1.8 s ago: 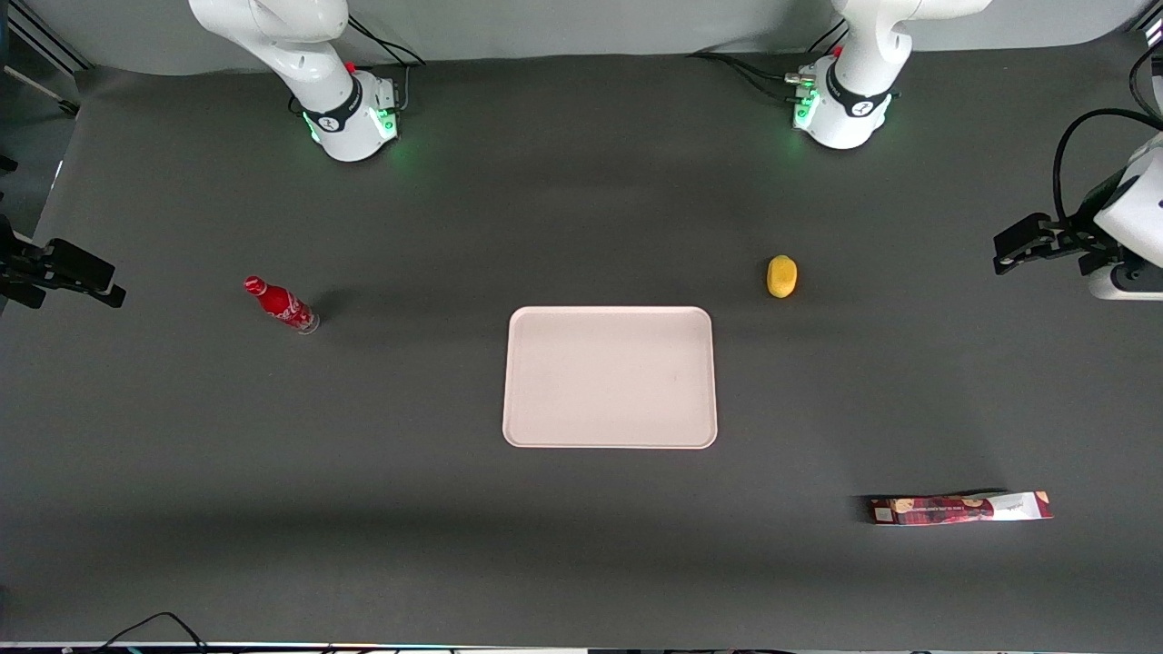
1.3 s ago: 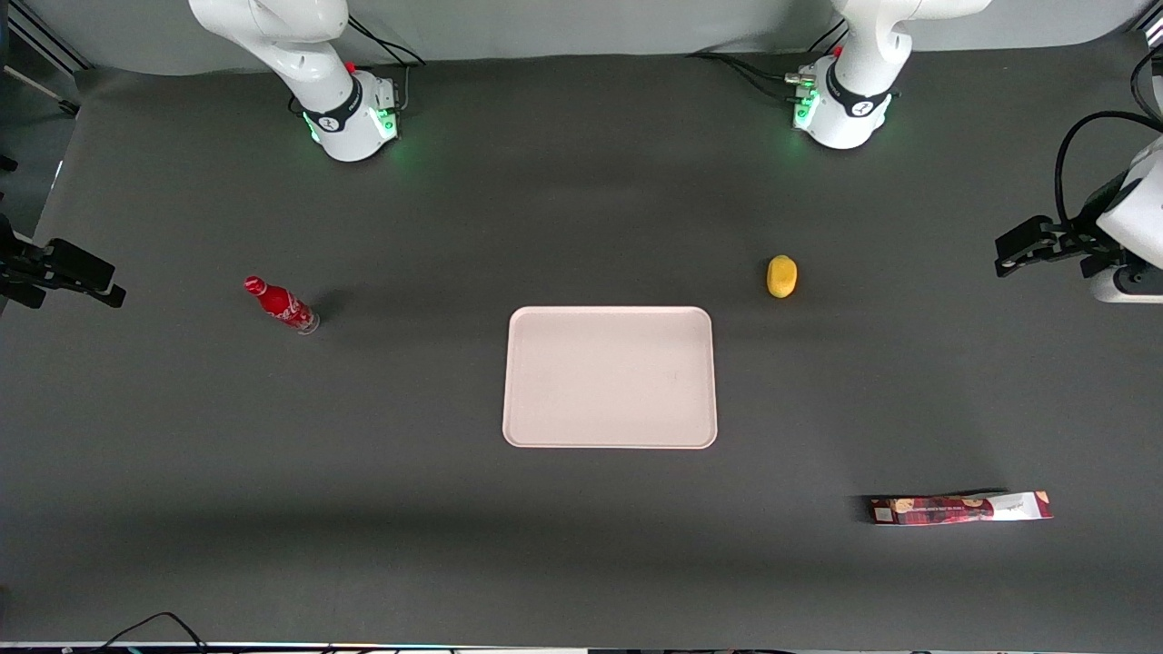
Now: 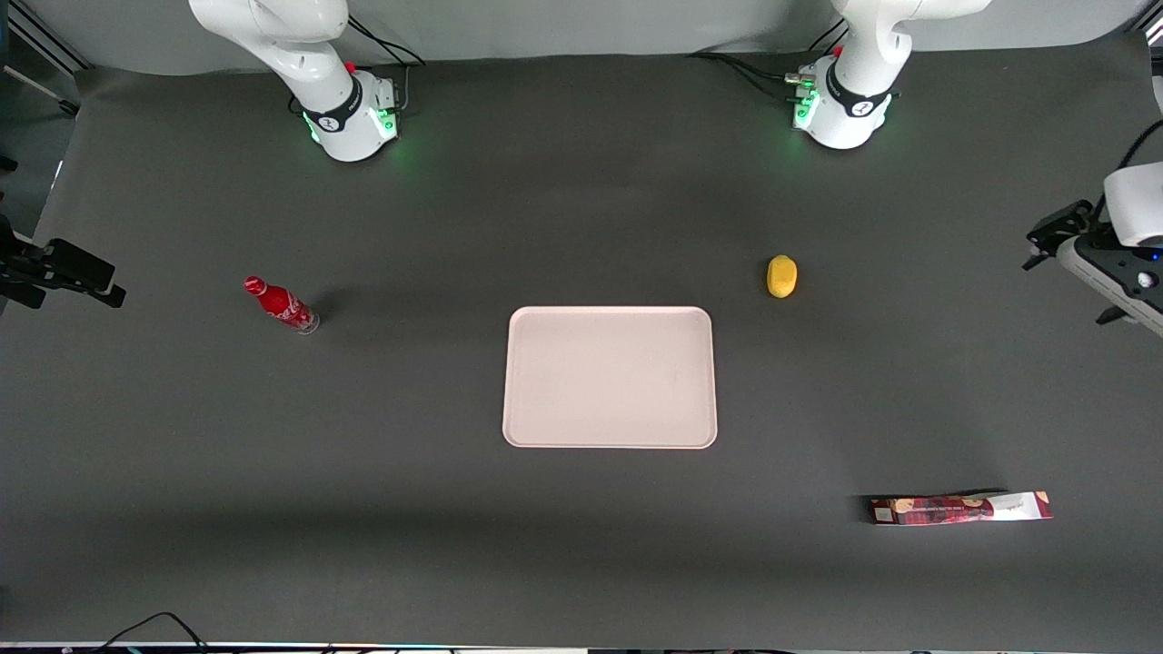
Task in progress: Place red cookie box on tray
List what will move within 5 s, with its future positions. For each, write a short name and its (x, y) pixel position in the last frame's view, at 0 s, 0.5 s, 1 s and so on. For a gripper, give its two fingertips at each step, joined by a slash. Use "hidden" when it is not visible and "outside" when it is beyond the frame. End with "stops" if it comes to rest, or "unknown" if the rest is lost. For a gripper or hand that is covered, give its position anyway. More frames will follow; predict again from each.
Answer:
red cookie box: (959, 509) (959, 509) (959, 509) (959, 509) (959, 509) (959, 509) (959, 509) (959, 509) (965, 515) (980, 486) (998, 430)
gripper: (1026, 267)/(1094, 316) (1060, 333)/(1109, 398) (1030, 399)/(1066, 462) (996, 464)/(1027, 525) (968, 483)/(997, 540) (957, 481)/(984, 536) (943, 484)/(967, 537) (940, 491)/(958, 534) (946, 513)/(950, 524) (987, 509)/(992, 518) (1049, 420)/(1055, 429)

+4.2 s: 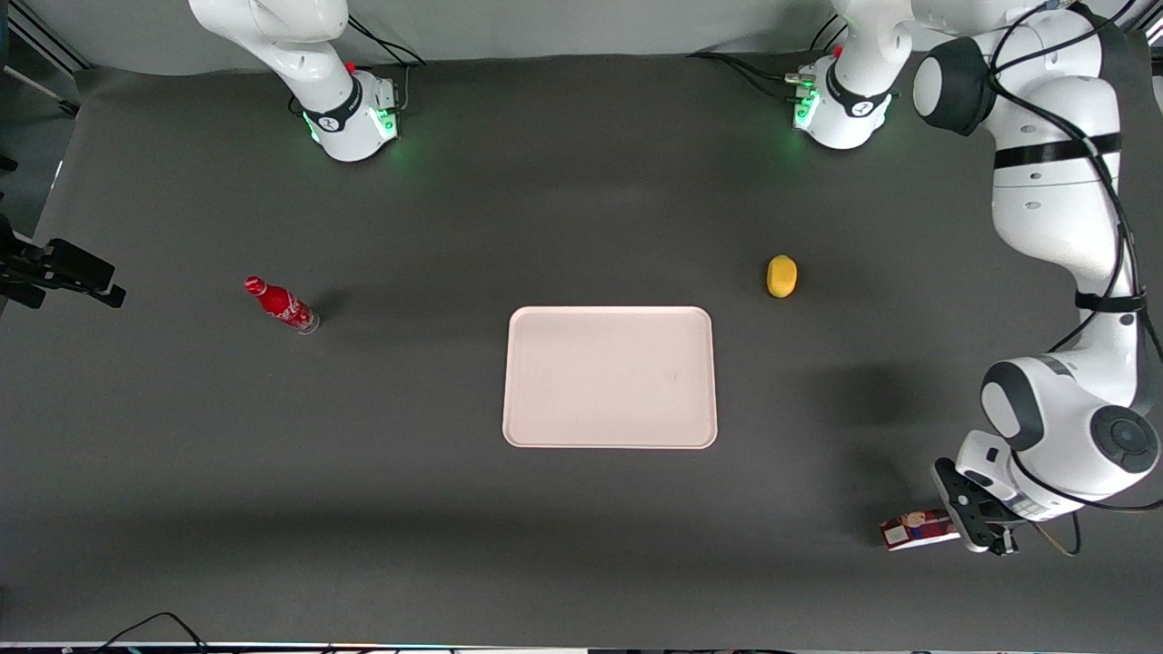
red cookie box: (969, 520) (987, 463) (1006, 406) (957, 352) (809, 317) (723, 315) (699, 335) (687, 354) (684, 370) (683, 378) (683, 383)
gripper: (951, 521)/(955, 528) (1027, 476)/(1033, 485) (1045, 386)/(1051, 396) (940, 359)/(948, 365) (785, 320)/(795, 322) (700, 320)/(708, 320) (687, 339)/(695, 339) (683, 360)/(691, 360) (677, 378)/(684, 378) (677, 387)/(684, 387) (666, 388)/(698, 389)

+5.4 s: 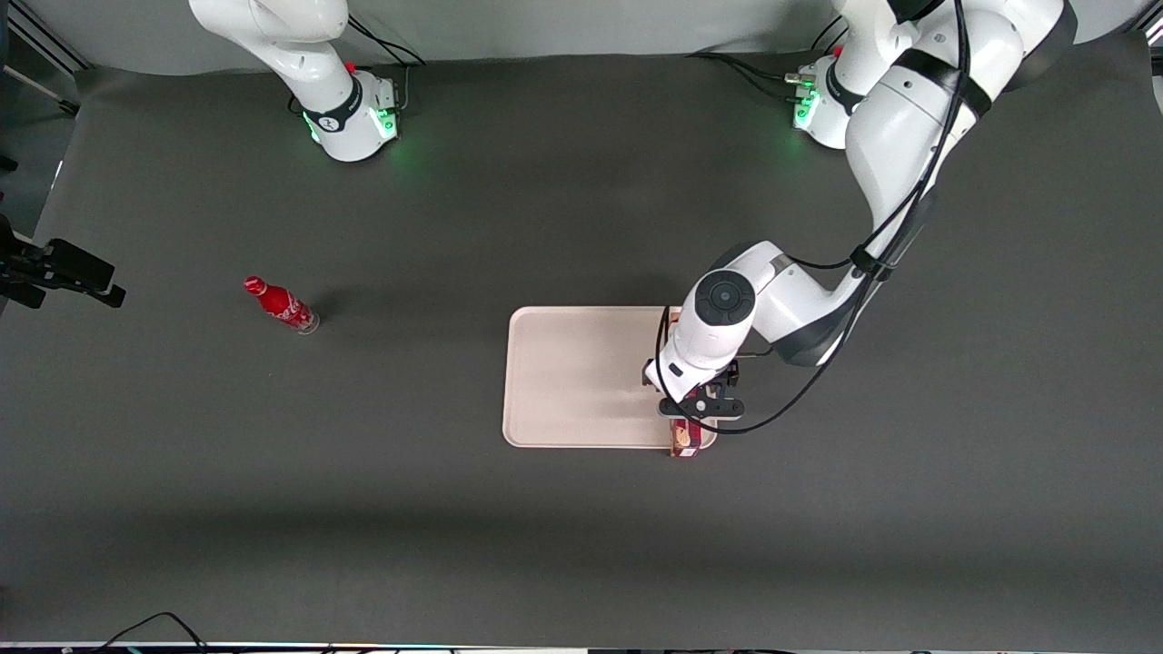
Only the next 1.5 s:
gripper: (658, 387)/(708, 388) (668, 383)/(721, 384) (792, 292)/(863, 301) (941, 229)/(1022, 230)

